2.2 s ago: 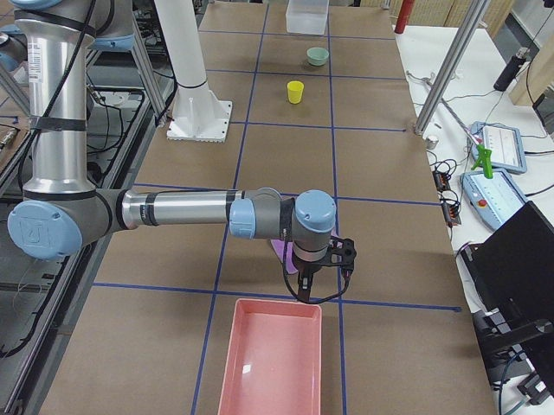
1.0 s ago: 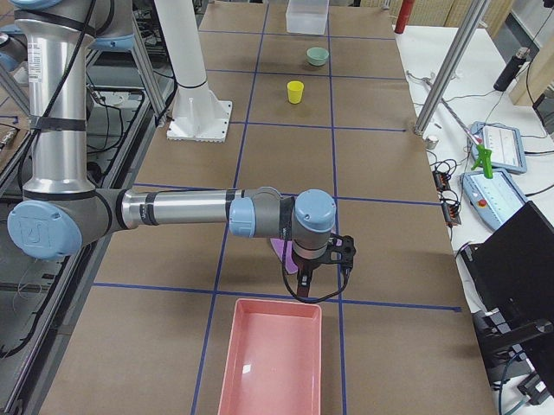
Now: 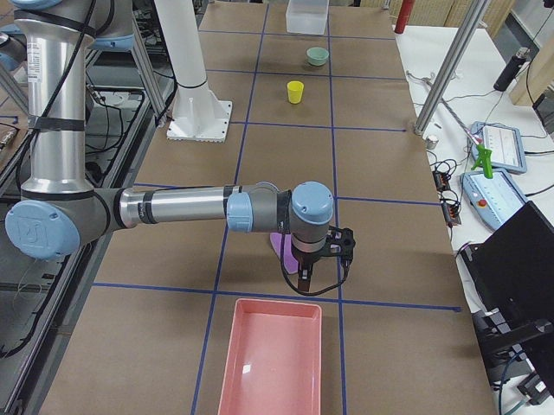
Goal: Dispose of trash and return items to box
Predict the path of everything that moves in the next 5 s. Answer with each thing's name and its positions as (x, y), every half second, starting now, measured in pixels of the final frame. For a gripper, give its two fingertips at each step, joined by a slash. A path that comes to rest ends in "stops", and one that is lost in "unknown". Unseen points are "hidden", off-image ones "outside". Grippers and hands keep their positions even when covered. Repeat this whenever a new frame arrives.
yellow cup: (295, 92) (295, 92) (295, 92) (295, 92) (295, 92) (295, 92) (295, 92) (295, 92) (295, 88) (295, 83) (295, 78)
robot's left gripper: outside outside/(319, 2) (317, 17)/(320, 23) (315, 39)/(319, 45) (307, 53)/(311, 58) (291, 73)/(295, 79) (289, 80)/(292, 86) (289, 81)/(293, 87) (291, 85)/(295, 91) (294, 89)/(296, 92) (292, 80)/(292, 80)

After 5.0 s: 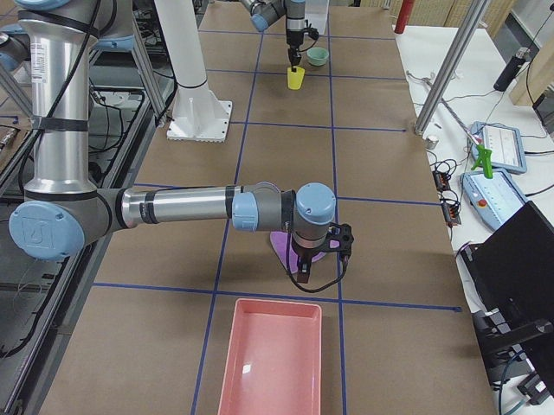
yellow cup: (295, 78) (319, 45) (320, 28) (319, 13) (317, 1) (310, 2) (307, 6) (306, 11) (305, 17) stops
robot's left gripper: (294, 77)/(294, 77) (317, 44)/(317, 44) (327, 6)/(327, 6) outside (315, 0)/(315, 0) (307, 3)/(307, 3) (306, 5)/(306, 5) (306, 10)/(306, 10) (304, 15)/(304, 16) (308, 10)/(308, 15) outside/(316, 6)
robot's right gripper: (304, 248)/(302, 278) (305, 233)/(306, 262) (305, 222)/(308, 250) (305, 217)/(308, 245) (302, 206)/(304, 232) (296, 206)/(298, 230) (297, 214)/(300, 237) (300, 219)/(302, 242) (301, 221)/(303, 244) stops

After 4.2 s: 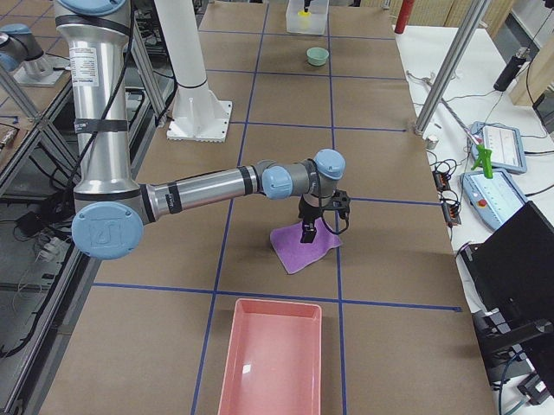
purple cloth: (304, 245) (304, 245) (304, 245) (304, 245) (304, 245) (305, 249) (306, 255) (307, 261) (289, 299) (280, 323) (273, 343)
robot's left gripper: (305, 15)/(305, 17) (311, 5)/(311, 11) outside/(318, 0) outside outside outside outside (325, 15)/(328, 20) (324, 31)/(328, 37) (323, 40)/(326, 47) (319, 50)/(321, 56)
robot's right gripper: (301, 220)/(304, 243) (302, 221)/(304, 244) (302, 219)/(305, 241) (300, 217)/(305, 238) (298, 231)/(302, 246) (307, 226)/(307, 227) (312, 221)/(312, 222) (313, 244)/(313, 244) (293, 286)/(293, 287) (278, 322)/(278, 323) (275, 343)/(275, 344)

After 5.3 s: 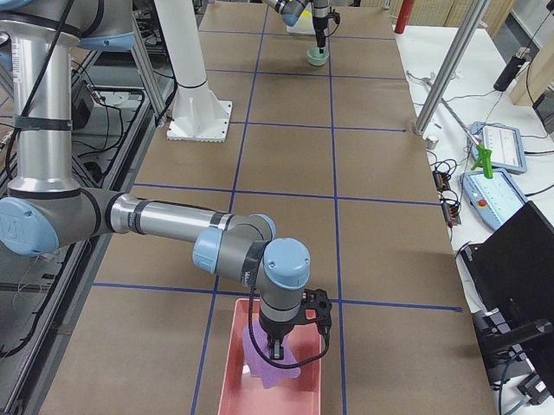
pale green bowl: (318, 56) (321, 59) (320, 47) (319, 33) (319, 22) hidden hidden hidden hidden hidden hidden
purple cloth: (269, 355) (264, 359) (265, 364) (267, 368) stops
robot's left gripper: (318, 53)/(320, 58) (319, 57)/(319, 57) (315, 54)/(316, 54) (317, 41)/(317, 41) (315, 16)/(315, 16) outside outside outside outside (307, 2)/(307, 2) (306, 5)/(306, 5)
robot's right gripper: (273, 347)/(273, 348) (268, 353)/(268, 354) (275, 344)/(276, 364) (291, 302)/(296, 339) (304, 264)/(308, 298) (308, 237)/(312, 269) (308, 228)/(312, 258) stops

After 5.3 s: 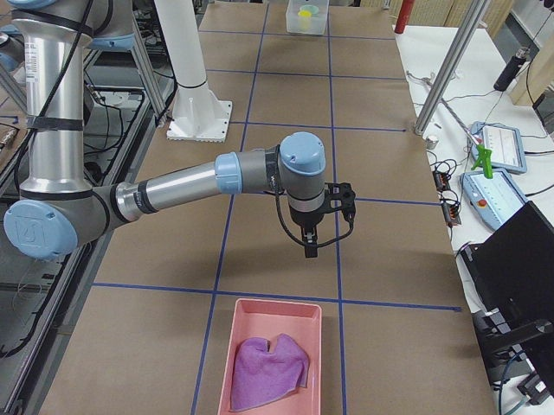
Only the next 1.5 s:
robot's left gripper: (302, 2)/(306, 5) outside outside outside
robot's right gripper: (308, 226)/(311, 255) (304, 231)/(307, 261) (293, 245)/(293, 276) (283, 265)/(280, 296)

